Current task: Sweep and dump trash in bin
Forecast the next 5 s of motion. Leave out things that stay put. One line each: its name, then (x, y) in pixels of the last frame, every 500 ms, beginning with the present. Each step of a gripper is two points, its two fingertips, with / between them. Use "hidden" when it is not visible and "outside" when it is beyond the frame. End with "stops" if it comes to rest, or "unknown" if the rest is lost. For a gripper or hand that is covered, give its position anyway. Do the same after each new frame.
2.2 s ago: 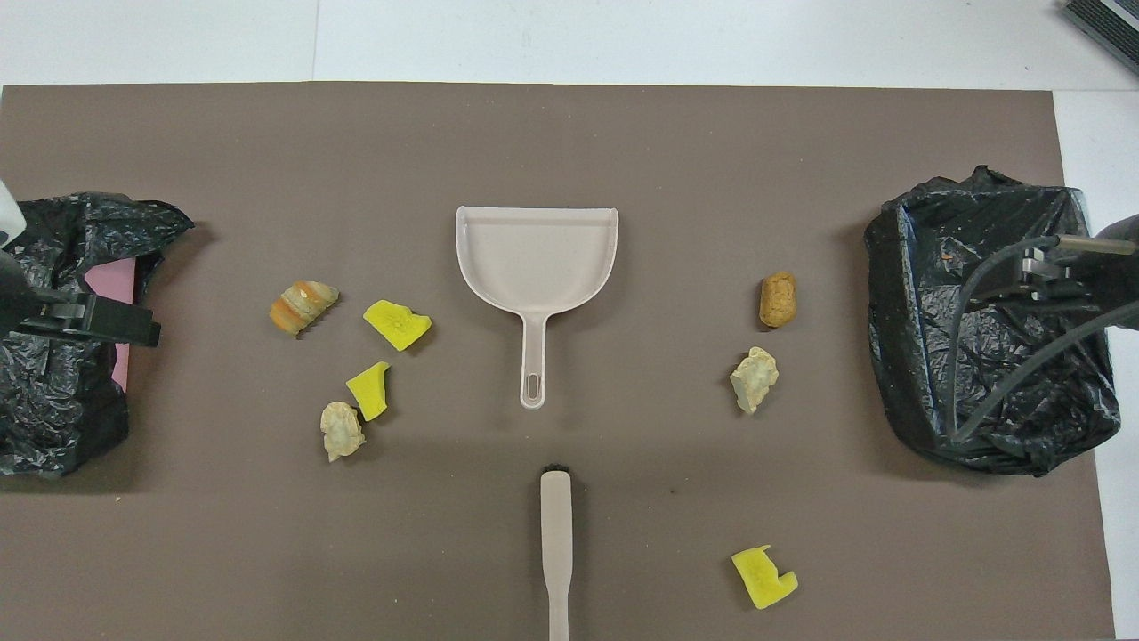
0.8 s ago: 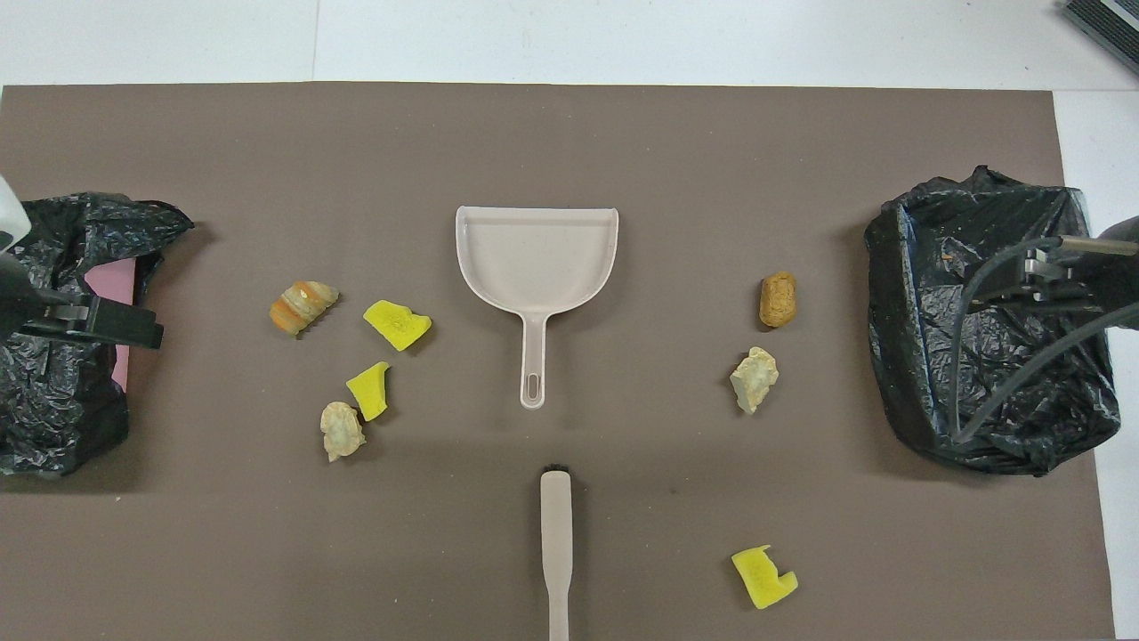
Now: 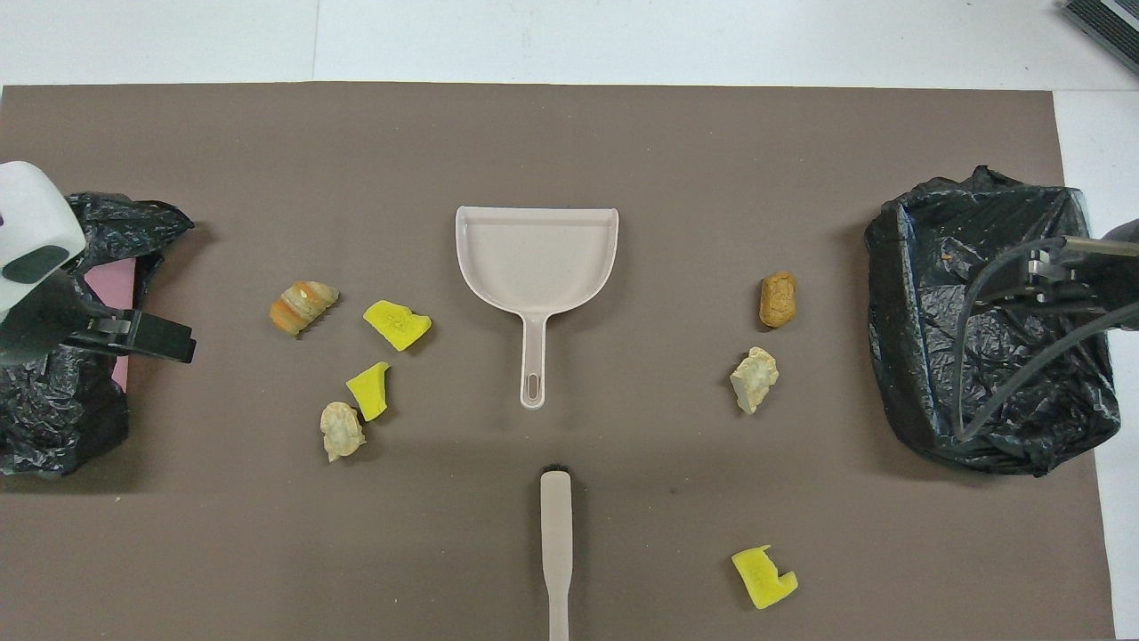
beige dustpan: (536, 281) (536, 281) (536, 281) (536, 281) (536, 281) (536, 281) (534, 281) (534, 270) (556, 257) (590, 256) (621, 296)
beige hand brush: (557, 561) (557, 561) (557, 561) (557, 561) (557, 561) (557, 561) (557, 561) (557, 561) (553, 552) (544, 532) (467, 469)
robot's left gripper: (182, 348)/(87, 338) (232, 366)/(143, 351) (391, 417)/(320, 389) (489, 523)/(431, 484) (567, 627)/(504, 593) outside/(522, 618) outside/(526, 618) (590, 631)/(538, 613) (570, 621)/(551, 615) (547, 582)/(528, 578) (479, 512)/(459, 513)
robot's right gripper: (1076, 321)/(971, 303) (961, 289)/(866, 275) (761, 301)/(679, 288) (647, 329)/(574, 321) (575, 319)/(506, 315) (557, 337)/(491, 340) (551, 346)/(503, 348) (546, 347)/(523, 350) (613, 309)/(590, 318) (674, 300)/(659, 319) (708, 302)/(702, 324)

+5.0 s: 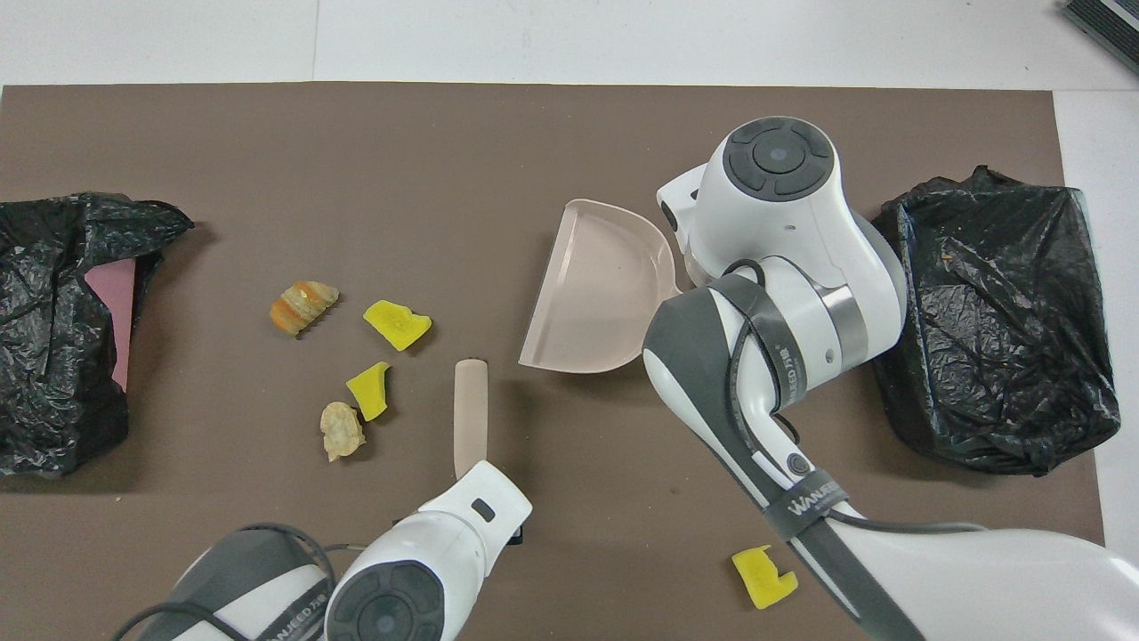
beige dustpan: (621, 296) (617, 315) (602, 337) stops
beige hand brush: (470, 470) (399, 465) (342, 486) (350, 471) (440, 445) (524, 422) (478, 382) (321, 344) (256, 348) (317, 355) (440, 380)
orange-striped pastry: (304, 306) (304, 306) (304, 306) (304, 306) (304, 306) (304, 306) (304, 306) hidden (304, 306) (367, 295) (483, 312)
pale pastry with striped side: (342, 429) (342, 429) (342, 429) (370, 408) (467, 377) (565, 351) (575, 351) stops
yellow sponge piece: (397, 324) (397, 324) (397, 324) (397, 321) (404, 305) (413, 288) (413, 288) (413, 288) (413, 288) (437, 283) (516, 289)
small yellow-green sponge piece: (368, 388) (368, 388) (368, 388) (386, 371) (439, 333) (491, 297) (491, 297) (491, 297) (491, 297) (497, 297) (557, 297)
robot's left gripper: (482, 514)/(461, 514) (386, 474)/(366, 479) (329, 520)/(309, 529) (373, 497)/(355, 504) (436, 456)/(418, 460) (543, 456)/(524, 456) (492, 412)/(474, 415) (346, 375)/(327, 381) (248, 382)/(228, 387) (331, 386)/(312, 386) (430, 408)/(412, 404)
robot's right gripper: (707, 301)/(701, 324) (697, 318)/(694, 341) (668, 334)/(667, 356) (672, 331)/(671, 354) stops

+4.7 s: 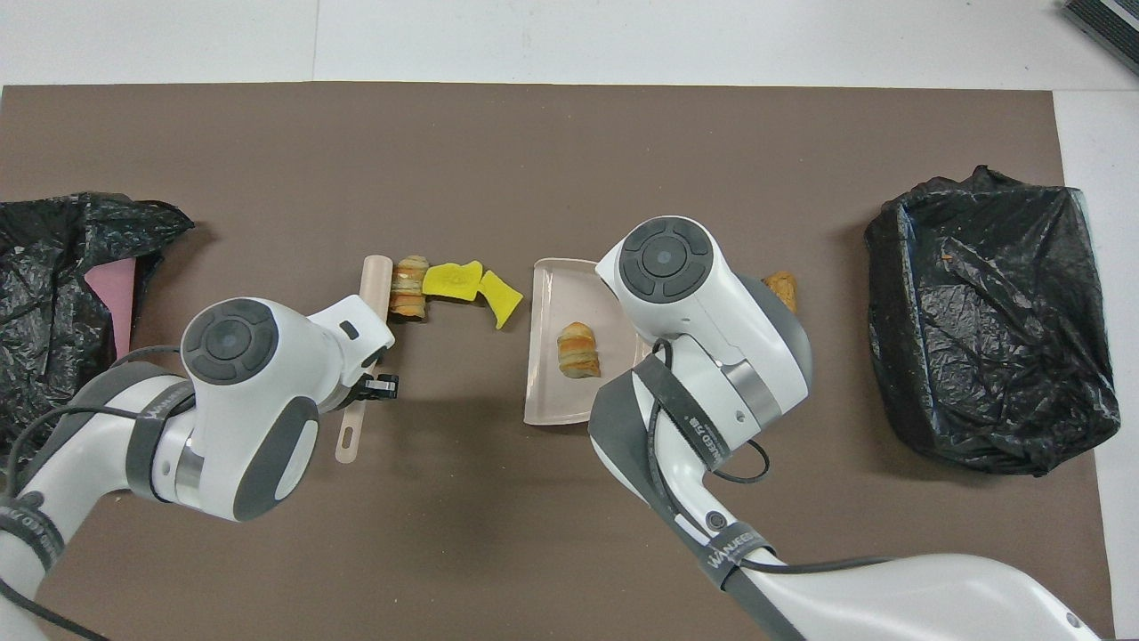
beige dustpan: (602, 344) (603, 344) (605, 344) (616, 338) (622, 331) (618, 330) (618, 336) (625, 332) (671, 310) (798, 279) (930, 283)
beige hand brush: (363, 356) (490, 395) (517, 406) (474, 389) (444, 376) (482, 395) (540, 423) (556, 434) (519, 463) (499, 521) (520, 534)
orange-striped pastry: (408, 288) (533, 327) (553, 345) (535, 322) (519, 305) (528, 312) (557, 330) (581, 340) (627, 320) (750, 293) (877, 297)
pale pastry with striped side: (577, 349) (578, 351) (580, 353) (591, 346) (598, 338) (594, 340) (605, 350) (625, 350) (671, 330) (796, 305) (927, 310)
yellow sponge piece: (452, 280) (558, 295) (567, 296) (576, 291) (579, 285) (573, 287) (577, 299) (589, 302) (635, 279) (761, 245) (890, 250)
small yellow-green sponge piece: (500, 297) (594, 297) (598, 297) (608, 290) (613, 283) (607, 285) (610, 294) (620, 293) (667, 269) (794, 234) (925, 238)
robot's left gripper: (372, 389)/(353, 387) (484, 429)/(467, 424) (520, 443)/(502, 438) (475, 410)/(455, 409) (453, 406)/(434, 407) (488, 427)/(470, 425) (542, 460)/(524, 455) (567, 465)/(548, 459) (533, 492)/(513, 494) (513, 554)/(494, 557) (542, 576)/(517, 580)
robot's right gripper: (680, 330)/(679, 353) (681, 330)/(681, 353) (682, 330)/(681, 353) (695, 323)/(694, 346) (704, 312)/(704, 335) (692, 311)/(693, 334) (695, 320)/(696, 342) (699, 318)/(700, 341) (738, 299)/(738, 322) (904, 268)/(905, 293) (1075, 277)/(1077, 303)

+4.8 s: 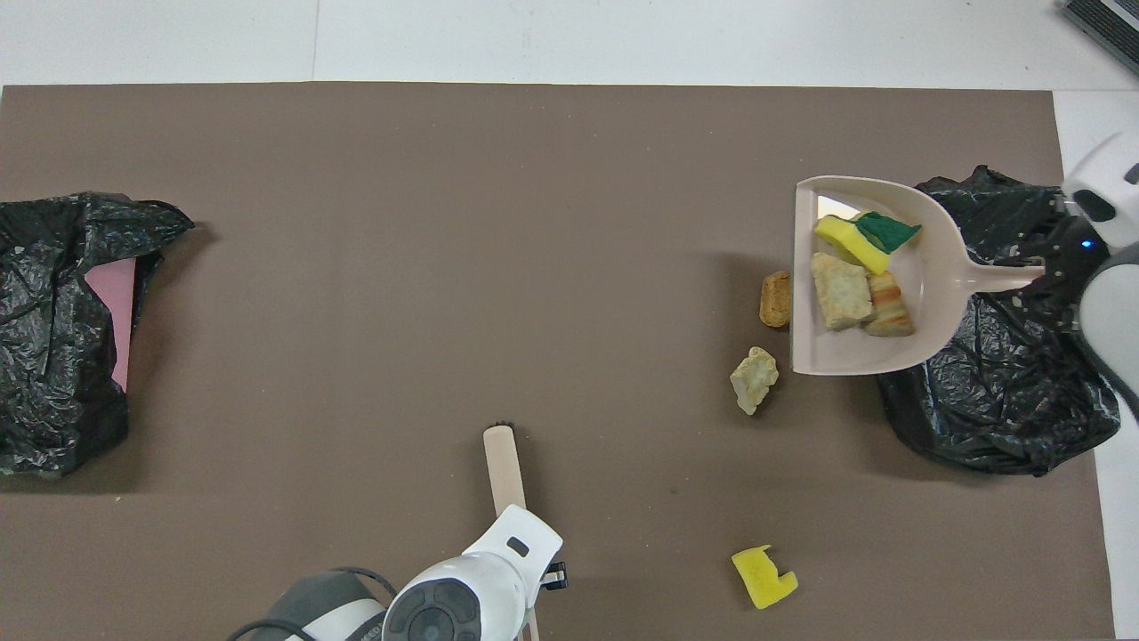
beige dustpan: (892, 276) (976, 290) (1044, 303) (1071, 310) (1098, 310) (1119, 308) (1104, 288) (1012, 237) (861, 203) (709, 215) (566, 261)
orange-striped pastry: (840, 290) (920, 306) (983, 319) (982, 325) (940, 322) (940, 322) (940, 322) (940, 322) hidden hidden (940, 322)
pale pastry with striped side: (888, 304) (972, 316) (1039, 326) (1033, 335) (975, 345) (975, 345) (975, 345) (975, 345) hidden (975, 345) (975, 345)
yellow sponge piece: (852, 242) (933, 259) (998, 273) (1001, 275) (973, 261) (977, 260) (977, 260) (977, 260) (977, 260) hidden (977, 260)
small yellow-green sponge piece: (886, 231) (970, 246) (1038, 259) (1051, 270) (1054, 281) (1047, 295) hidden hidden hidden (1023, 306) (1023, 306)
robot's left gripper: (532, 571)/(514, 574) (560, 553)/(505, 564) (504, 454)/(438, 473) (396, 369)/(323, 372) (286, 322)/(202, 316) (192, 309)/(97, 297) (166, 297)/(66, 286) (134, 290)/(33, 277) (139, 292)/(39, 279) stops
robot's right gripper: (1003, 268)/(1004, 295) (1122, 276)/(1125, 303) outside outside outside outside outside outside (971, 237)/(945, 258) (755, 290)/(727, 295) (573, 344)/(547, 343)

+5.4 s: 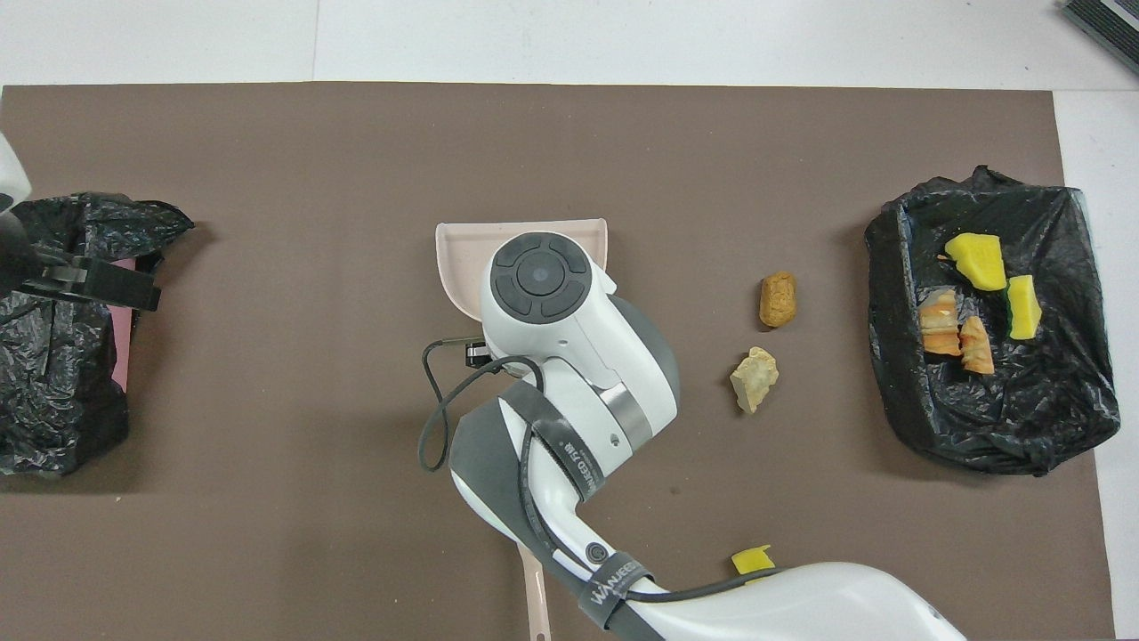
beige dustpan: (523, 296) (518, 313) (514, 315) (514, 315) (514, 315) (514, 315) (514, 315) (514, 315) (521, 309) (493, 276) (453, 262)
beige hand brush: (530, 540) (530, 540) (530, 540) (530, 540) (530, 540) (530, 540) (530, 540) (530, 540) (524, 541) (545, 548) (617, 569)
robot's left gripper: (146, 296)/(46, 281) (151, 297)/(52, 282) (167, 300)/(70, 283) (219, 298)/(126, 285) (361, 270)/(276, 265) (476, 293)/(402, 291) (558, 367)/(492, 367) (559, 381)/(498, 381) (535, 374)/(512, 375) (505, 339)/(480, 338) (413, 339)/(387, 330)
robot's right gripper: (535, 364)/(511, 365) (537, 377)/(514, 380) (537, 384)/(512, 387) (563, 372)/(514, 377) (595, 410)/(520, 422) (573, 534)/(502, 554) (569, 603)/(501, 620) (568, 604)/(503, 621) (546, 610)/(525, 615) (554, 620)/(534, 624) outside

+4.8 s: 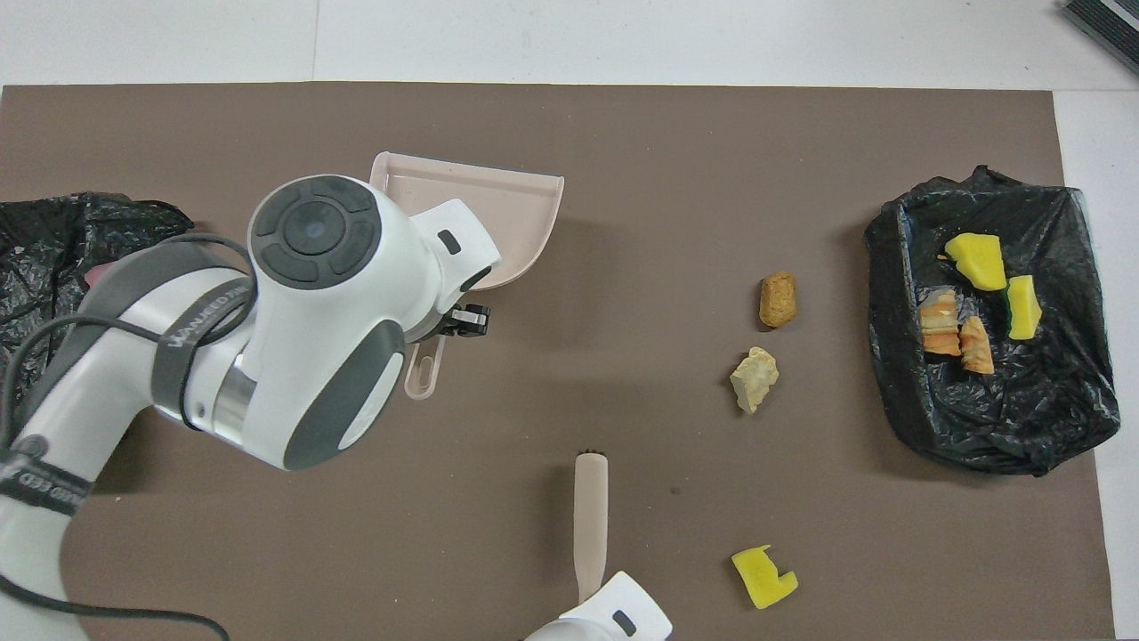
beige dustpan: (457, 247) (444, 294) (441, 343) (462, 398) (484, 429) (484, 431) (486, 431) (488, 427) (491, 422) (492, 419) (500, 423)
beige hand brush: (589, 559) (678, 591) (719, 625) (725, 637) (743, 619) hidden (708, 536) (711, 440) hidden hidden hidden
notched yellow sponge piece: (763, 577) (763, 577) (763, 577) (763, 577) hidden hidden (763, 488) hidden hidden (721, 417) (721, 417)
robot's left gripper: (445, 324)/(418, 319) (379, 359)/(358, 342) (336, 389)/(329, 364) (361, 417)/(360, 392) (397, 436)/(398, 411) (397, 437)/(399, 413) (400, 438)/(401, 413) (403, 435)/(404, 410) (405, 435)/(404, 411) (407, 436)/(404, 412) (414, 445)/(410, 422)
robot's right gripper: outside outside outside outside outside outside/(648, 626) (667, 600)/(652, 583) (651, 490)/(635, 475) (726, 448)/(705, 442) (821, 433)/(798, 431) (853, 451)/(832, 452)

